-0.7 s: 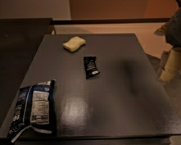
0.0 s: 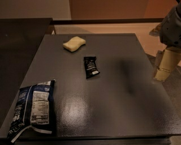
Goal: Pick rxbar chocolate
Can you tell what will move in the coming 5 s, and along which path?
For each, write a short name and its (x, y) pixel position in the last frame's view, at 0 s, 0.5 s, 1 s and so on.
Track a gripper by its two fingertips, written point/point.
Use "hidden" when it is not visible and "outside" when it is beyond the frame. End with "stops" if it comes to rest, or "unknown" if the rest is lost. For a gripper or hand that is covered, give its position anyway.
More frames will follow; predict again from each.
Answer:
black rxbar chocolate bar: (91, 67) (91, 67) (91, 67) (91, 67) (91, 67) (91, 67) (91, 67) (91, 67) (90, 67) (89, 67) (86, 66)
robot gripper: (156, 82)/(150, 33) (137, 79)/(135, 35) (121, 77)/(121, 37) (111, 78)/(112, 39) (104, 80)/(105, 43) (99, 83)/(100, 47) (95, 85)/(96, 51) (94, 84)/(95, 53) (91, 80)/(93, 56) (89, 75)/(92, 58) (90, 71)/(91, 62)

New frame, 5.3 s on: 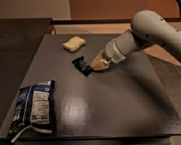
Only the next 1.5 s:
black rxbar chocolate bar: (83, 66) (85, 60) (87, 54) (88, 50)
robot gripper: (91, 67)/(91, 65) (93, 60)/(93, 58) (95, 53)/(95, 51) (97, 48)/(96, 46)

